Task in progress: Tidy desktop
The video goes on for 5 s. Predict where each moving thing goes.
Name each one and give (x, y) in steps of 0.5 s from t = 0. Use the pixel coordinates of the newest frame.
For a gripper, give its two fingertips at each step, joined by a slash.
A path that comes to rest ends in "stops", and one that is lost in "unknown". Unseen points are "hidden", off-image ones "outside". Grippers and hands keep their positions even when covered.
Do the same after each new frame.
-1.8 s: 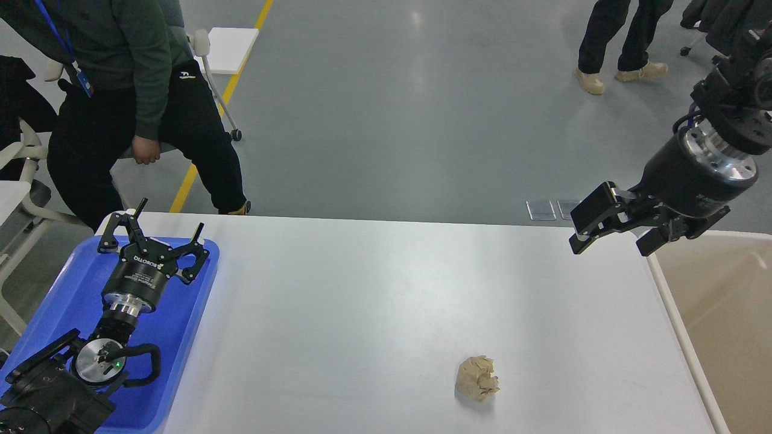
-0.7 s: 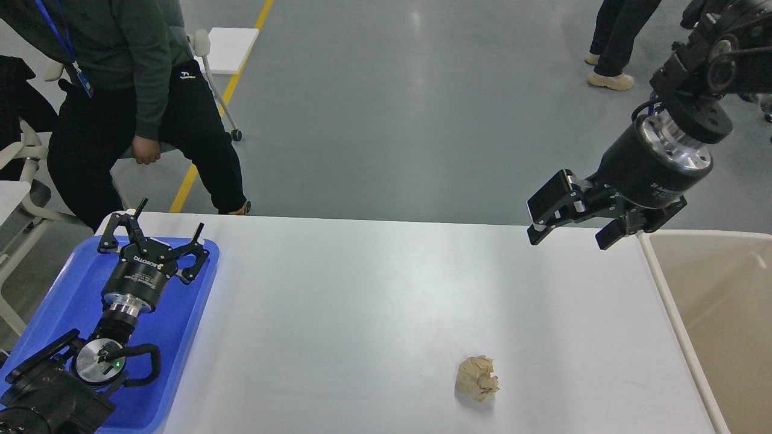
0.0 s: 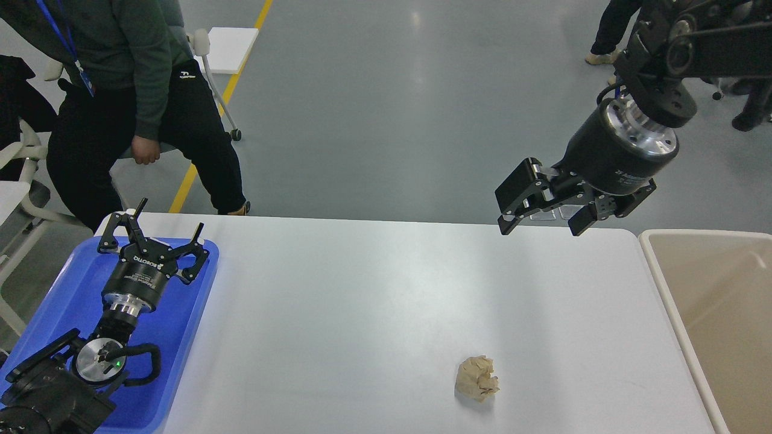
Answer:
crumpled brown paper ball: (478, 379) (478, 379) (478, 379) (478, 379) (478, 379) (478, 379) (478, 379) (481, 380) (488, 382) (488, 366) (503, 303)
robot's right gripper: (493, 216)/(555, 220) (470, 245)/(532, 247) (461, 281)/(515, 284) (447, 326)/(496, 329) (451, 337)/(497, 340) (457, 353)/(503, 357) (461, 364)/(506, 369) (462, 365)/(504, 370) (479, 365)/(481, 365) (474, 352)/(474, 352) (484, 285)/(484, 285)

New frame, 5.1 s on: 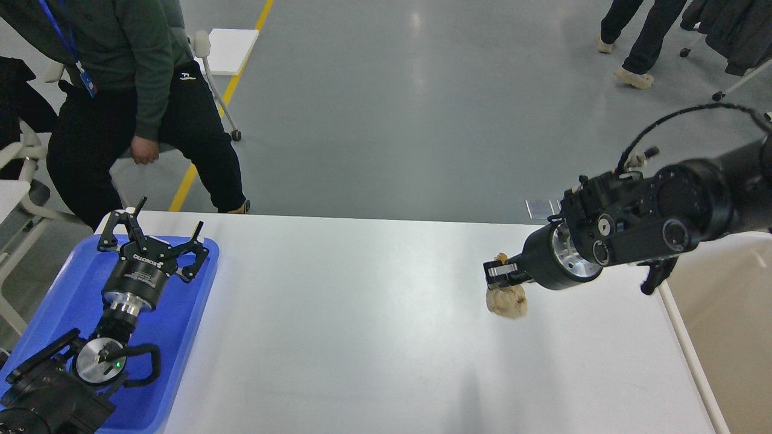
crumpled brown paper ball: (507, 292) (525, 251) (546, 223) (674, 219) hidden hidden hidden (770, 383) hidden hidden hidden
robot's right gripper: (486, 272)/(486, 272) (499, 221)/(499, 221) (514, 192)/(514, 192) (646, 186)/(646, 186) outside outside outside outside outside (769, 296)/outside outside

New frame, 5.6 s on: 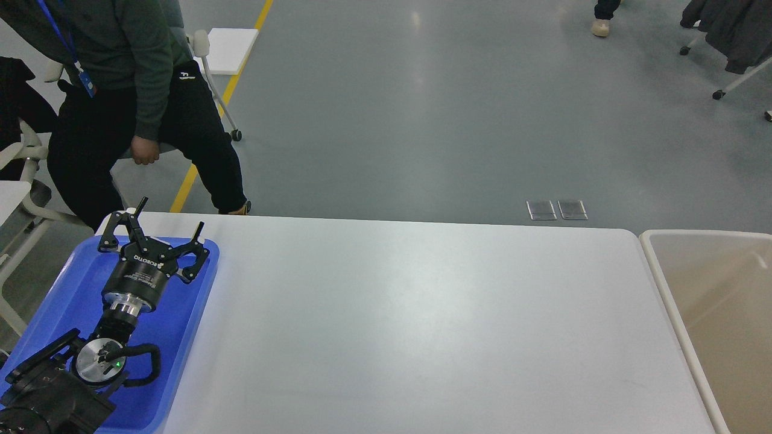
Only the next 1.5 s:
robot's right gripper: outside outside outside (741, 63)/(705, 112)

